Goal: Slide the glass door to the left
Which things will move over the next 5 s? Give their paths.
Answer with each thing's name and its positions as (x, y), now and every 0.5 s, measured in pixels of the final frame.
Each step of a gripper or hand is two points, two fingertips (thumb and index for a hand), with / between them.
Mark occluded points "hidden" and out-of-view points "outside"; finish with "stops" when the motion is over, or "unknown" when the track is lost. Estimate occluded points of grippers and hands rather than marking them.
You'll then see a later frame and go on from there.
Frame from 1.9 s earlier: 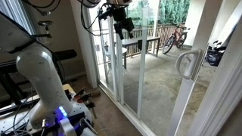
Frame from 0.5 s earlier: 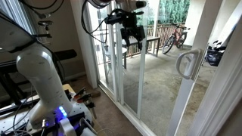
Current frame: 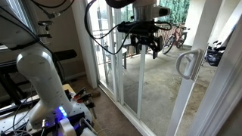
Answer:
gripper: (154, 58)/(138, 54) (177, 60)/(158, 55) (195, 67)/(174, 64) (191, 66)/(172, 64) (190, 63)/(172, 60) (189, 65)/(171, 61) (187, 62)/(170, 57) (183, 61)/(167, 56) (188, 60)/(171, 55) stops

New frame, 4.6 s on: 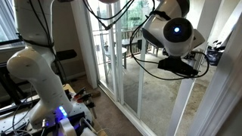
white-framed sliding glass door: (156, 63) (156, 63) (156, 63) (156, 63) (156, 63) (155, 63) (152, 63) (145, 62) (139, 61) (135, 60) (131, 59)
gripper: (186, 60)/(170, 56) (187, 60)/(170, 57) (187, 60)/(170, 57) (196, 70)/(177, 64) (188, 67)/(172, 62) (179, 68)/(164, 65) (175, 68)/(160, 68) (165, 64)/(152, 66) (157, 61)/(145, 63) (151, 60)/(140, 62) (148, 59)/(137, 61)

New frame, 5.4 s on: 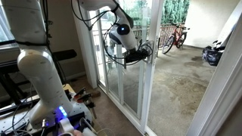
white-framed sliding glass door: (129, 59) (124, 57) (119, 55) (115, 54) (113, 53) (112, 52) stops
human hand: (64, 134)/(76, 131) (55, 134)/(73, 127) (49, 127)/(68, 120) outside outside outside outside outside outside outside outside
gripper: (143, 58)/(133, 60) (137, 56)/(127, 59) (130, 53)/(121, 56) (124, 51)/(116, 54) (118, 50)/(111, 53) (116, 48)/(108, 51) (115, 48)/(108, 51) (115, 48)/(108, 51) (115, 48)/(108, 51) (116, 46)/(109, 50) (116, 45)/(110, 50)

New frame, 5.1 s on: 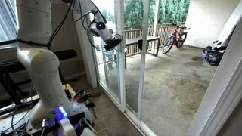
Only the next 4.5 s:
gripper: (116, 45)/(110, 50) (116, 45)/(110, 50) (116, 45)/(109, 50) (116, 45)/(109, 50) (116, 45)/(110, 51) (116, 45)/(111, 51) (116, 45)/(112, 52) (114, 45)/(110, 52) (108, 61)/(101, 66) (106, 65)/(97, 69)

